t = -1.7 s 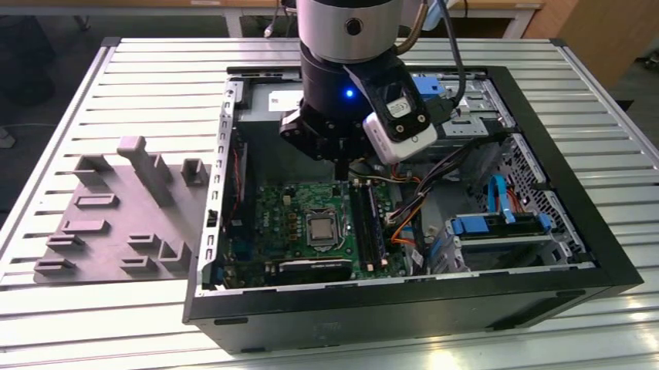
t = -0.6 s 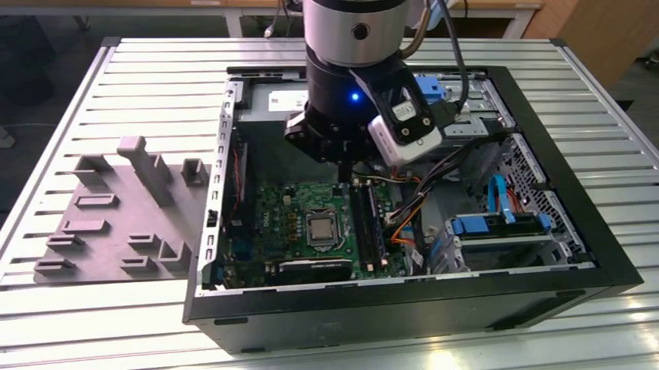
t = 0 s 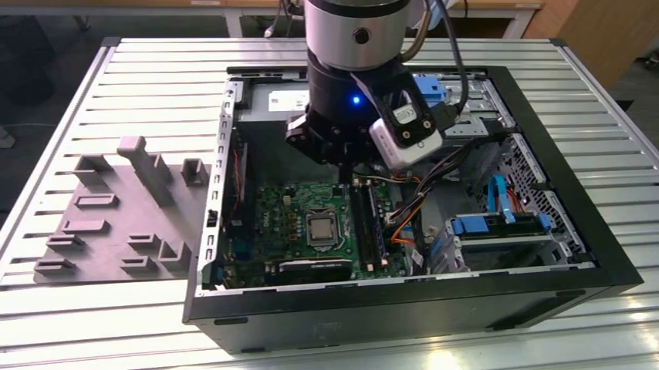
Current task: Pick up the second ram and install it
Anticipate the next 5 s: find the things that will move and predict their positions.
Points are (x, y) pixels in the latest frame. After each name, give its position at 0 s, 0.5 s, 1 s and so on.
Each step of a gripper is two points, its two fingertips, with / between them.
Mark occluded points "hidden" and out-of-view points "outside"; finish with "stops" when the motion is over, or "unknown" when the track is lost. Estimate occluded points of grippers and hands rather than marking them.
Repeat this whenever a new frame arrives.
RAM stick: (346, 189) (347, 190) (348, 190) (352, 191) (355, 191) (358, 191) (359, 192) (361, 192) stops
gripper: (346, 182)/(345, 182) (346, 183)/(345, 183) (348, 184)/(347, 184) (351, 184)/(350, 184) (355, 184)/(354, 184) (356, 184)/(355, 184) (359, 185)/(357, 185) stops

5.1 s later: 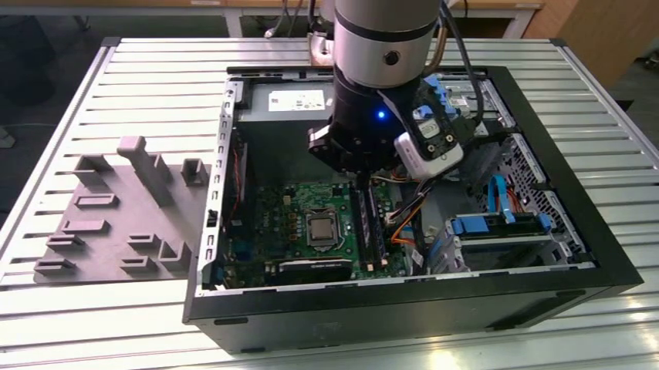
RAM stick: (364, 195) (364, 197) (364, 199) (364, 200) (364, 201) (364, 202) (363, 204) (363, 205) stops
gripper: (363, 188)/(361, 188) (362, 191)/(361, 191) (363, 193)/(362, 193) (363, 193)/(362, 193) (363, 195)/(362, 195) (363, 197)/(362, 197) (363, 198)/(362, 199) (362, 201)/(361, 201) stops

